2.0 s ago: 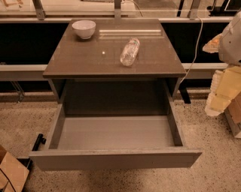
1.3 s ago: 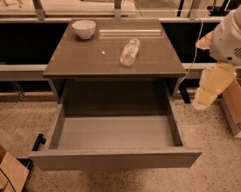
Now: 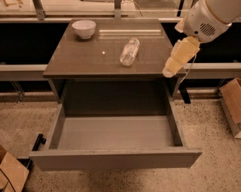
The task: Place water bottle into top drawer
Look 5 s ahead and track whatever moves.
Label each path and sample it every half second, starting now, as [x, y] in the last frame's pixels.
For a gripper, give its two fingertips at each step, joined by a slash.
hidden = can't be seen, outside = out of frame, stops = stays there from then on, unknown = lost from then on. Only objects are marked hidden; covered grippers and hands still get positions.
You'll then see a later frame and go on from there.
clear plastic water bottle: [130, 52] [130, 52] [130, 52] [130, 52] [130, 52] [130, 52] [130, 52] [128, 52] [124, 51] [122, 50] [122, 49]
robot gripper: [167, 75]/[176, 28] [145, 64]/[163, 26] [134, 58]/[155, 25] [128, 57]/[149, 27] [125, 60]/[144, 33] [121, 63]/[138, 39] [117, 64]/[134, 42] [112, 63]/[129, 42] [107, 62]/[124, 42] [108, 62]/[124, 43] [113, 61]/[127, 45]

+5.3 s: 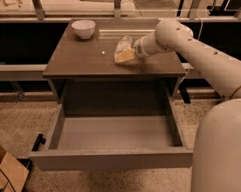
clear plastic water bottle: [123, 48] [124, 46] [124, 45] [123, 45] [123, 45] [123, 45] [122, 45] [121, 44] [120, 40] [119, 38] [122, 33]
robot gripper: [117, 60]/[129, 47] [123, 58]/[131, 49] [121, 59]/[131, 47] [115, 60]/[129, 43] [111, 56]/[127, 40] [105, 54]/[122, 39] [100, 52]/[120, 39] [100, 51]/[121, 39] [106, 48]/[122, 39] [111, 47]/[123, 40] [116, 42]/[126, 35]

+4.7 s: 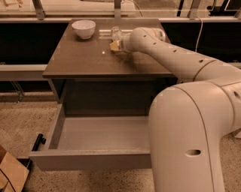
clear plastic water bottle: [118, 38] [124, 31] [131, 21] [145, 30] [159, 49] [166, 63] [162, 63] [159, 68] [156, 84] [153, 99] [148, 116]
robot gripper: [111, 47]/[123, 40] [119, 40]/[128, 32] [129, 32]/[137, 23] [145, 41]/[152, 29] [162, 59]/[167, 45] [171, 74]/[175, 59] [168, 75]/[172, 60] [169, 80]/[171, 65] [170, 95]/[171, 79] [169, 110]/[168, 94] [163, 126]/[163, 110]

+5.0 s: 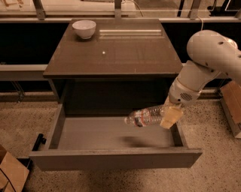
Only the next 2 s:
clear plastic water bottle: [148, 116] [140, 119] [136, 122] [135, 125] [134, 128]
robot gripper: [163, 126]/[163, 110] [153, 129]/[153, 114] [148, 132]/[149, 116] [146, 134]/[148, 117] [144, 136]/[146, 118]

